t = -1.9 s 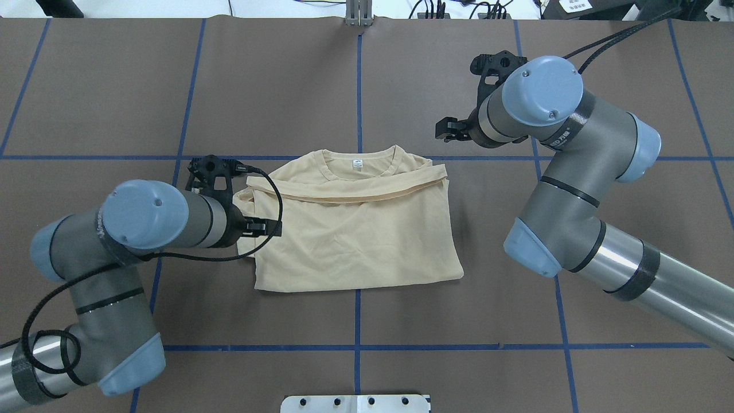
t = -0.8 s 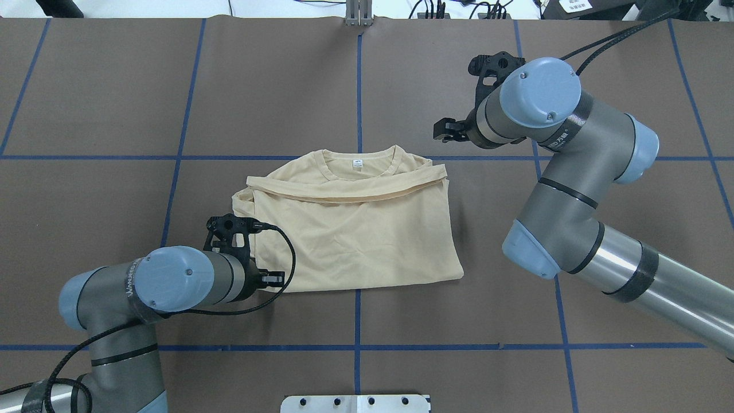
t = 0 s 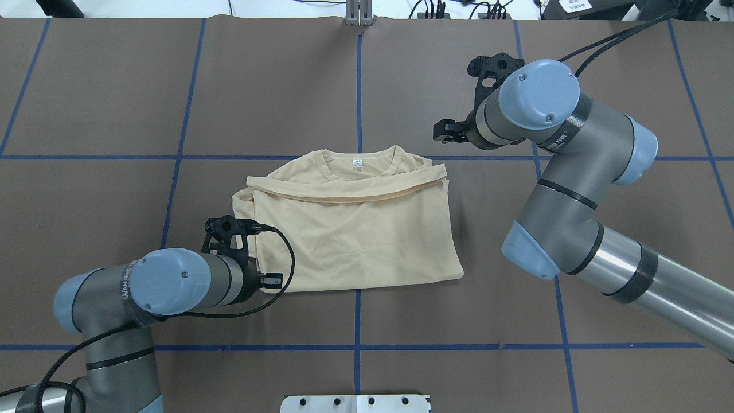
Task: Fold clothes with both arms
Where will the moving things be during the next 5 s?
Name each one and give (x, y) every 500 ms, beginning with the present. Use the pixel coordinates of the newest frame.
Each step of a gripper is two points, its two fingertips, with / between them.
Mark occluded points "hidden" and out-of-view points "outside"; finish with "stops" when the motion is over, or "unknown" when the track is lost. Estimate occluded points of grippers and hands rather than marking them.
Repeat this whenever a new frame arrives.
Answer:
cream T-shirt: (353, 224) (342, 223) (326, 204) (310, 184) (304, 175) (302, 171) (302, 170) (302, 170) (302, 170) (302, 170) (314, 179)
robot's left gripper: (266, 279)/(267, 279) (242, 258)/(242, 258) (222, 176)/(223, 176) (244, 101)/(244, 101) (232, 60)/(249, 67) (203, 56)/(242, 74) (200, 61)/(240, 78) (199, 65)/(239, 81) stops
robot's right gripper: (444, 139)/(488, 142) (443, 140)/(487, 143) (441, 143)/(484, 145) (437, 144)/(481, 146) (430, 145)/(474, 148) (379, 161)/(422, 170) (353, 180)/(387, 188) (363, 196)/(387, 201) (370, 199)/(377, 200) (375, 199)/(375, 199) (407, 213)/(407, 213)

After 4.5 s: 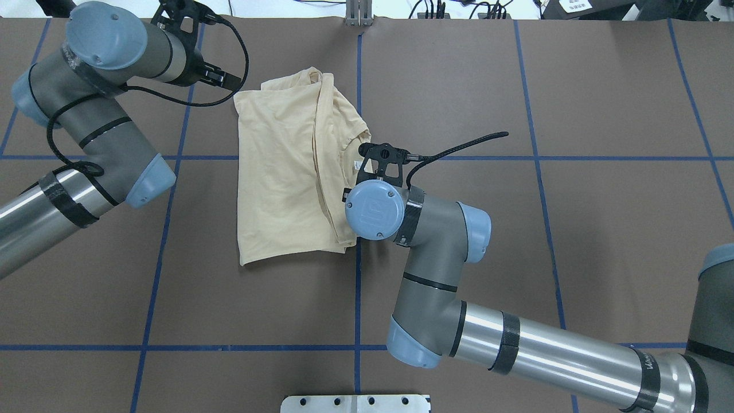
cream T-shirt: (302, 170) (314, 179) (326, 188) (338, 197) stops
robot's right gripper: (375, 199)/(375, 199) (406, 212)/(407, 212) (416, 242)/(417, 242) (403, 229)/(429, 230) (369, 194)/(413, 196) (343, 176)/(383, 177) (346, 181)/(385, 181) (351, 185)/(389, 182) stops

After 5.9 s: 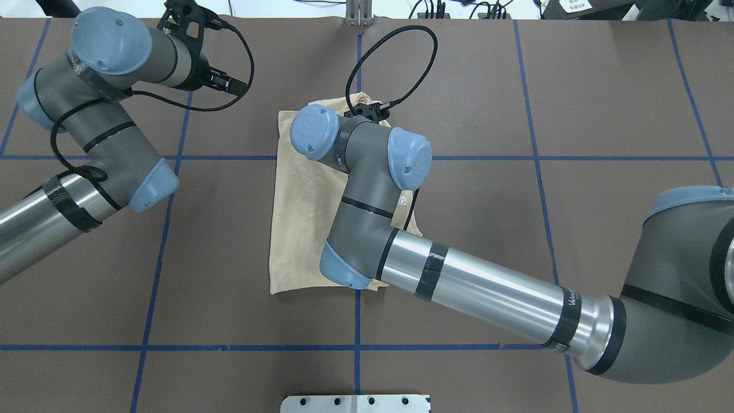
robot's left gripper: (201, 72)/(240, 89) (201, 73)/(240, 90) (201, 73)/(240, 90) (201, 73)/(240, 90) (200, 75)/(239, 91) (201, 76)/(239, 92) (201, 77)/(240, 93) (212, 104)/(251, 115) (243, 197)/(283, 201) (247, 253)/(288, 255) (260, 272)/(286, 273)
robot's right gripper: (391, 183)/(428, 174) (422, 185)/(460, 176) (397, 172)/(438, 164) (360, 149)/(400, 145) (368, 147)/(407, 143) (390, 140)/(428, 134) (420, 118)/(458, 110) (417, 137)/(460, 131) (417, 194)/(463, 192) (409, 218)/(455, 218) (412, 223)/(458, 222)

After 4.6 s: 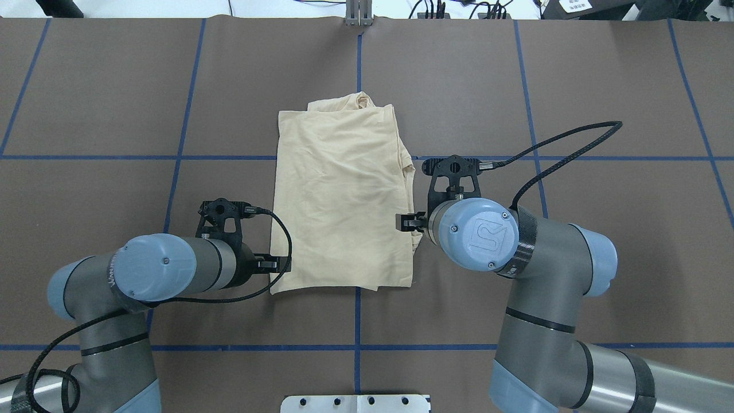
robot's left gripper: (248, 260)/(287, 262) (263, 273)/(289, 275) (267, 278)/(291, 280) (270, 286)/(294, 288) (271, 288)/(294, 290) (271, 289)/(294, 291) (272, 289)/(292, 291) (280, 290)/(286, 290) stops
robot's right gripper: (410, 220)/(456, 220) (412, 223)/(458, 222) (412, 223)/(458, 223) (412, 224)/(457, 223) (412, 225)/(457, 224) (411, 225)/(457, 224) (411, 225)/(457, 225) (410, 228)/(456, 227) (397, 238)/(442, 238) (391, 245)/(428, 249) (393, 248)/(425, 252)

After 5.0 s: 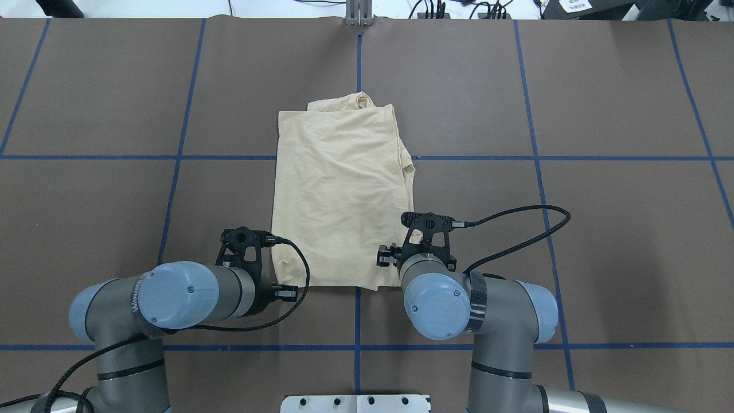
cream T-shirt: (342, 197) (342, 197) (342, 197) (342, 197) (343, 196) (346, 201) (360, 249) (358, 236) (355, 213) (355, 206) (357, 204)
robot's left gripper: (284, 290)/(285, 290) (284, 290)/(285, 290) (284, 290)/(285, 290) (285, 290)/(286, 290) (289, 289)/(290, 289) (296, 288)/(297, 288) (293, 318)/(295, 318) (302, 294)/(303, 294) (297, 226)/(298, 226) (296, 179)/(298, 179) (297, 166)/(298, 167)
robot's right gripper: (392, 248)/(424, 252) (397, 247)/(414, 249) (399, 245)/(414, 246) (403, 244)/(413, 245) (408, 245)/(408, 245) (406, 252)/(406, 252) (419, 293)/(419, 293) (419, 258)/(420, 258) (418, 221)/(418, 221) (421, 197)/(421, 197) (417, 180)/(418, 180)

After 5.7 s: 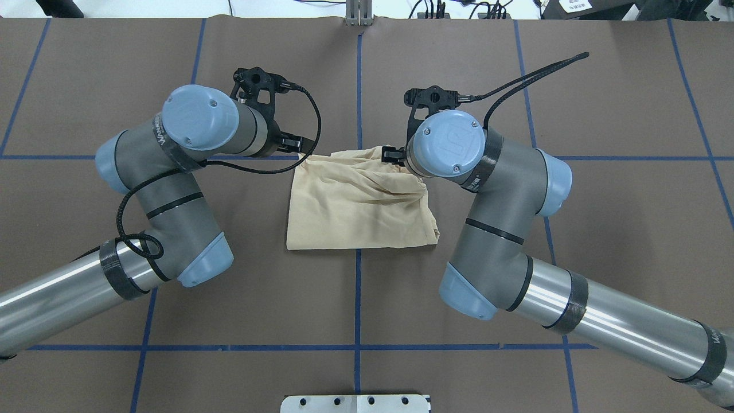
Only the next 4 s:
robot's left gripper: (267, 141)/(303, 148) (252, 138)/(292, 149) (251, 139)/(291, 149) (250, 139)/(290, 149) (250, 138)/(290, 148) (240, 139)/(281, 151) (188, 138)/(234, 155) (37, 102)/(87, 129) outside
robot's right gripper: (396, 161)/(433, 163) (371, 186)/(413, 187) (387, 194)/(406, 190) (396, 181)/(402, 179) (421, 144)/(421, 144) (427, 118)/(435, 117) (503, 108)/(546, 103) (678, 120)/(728, 107) outside

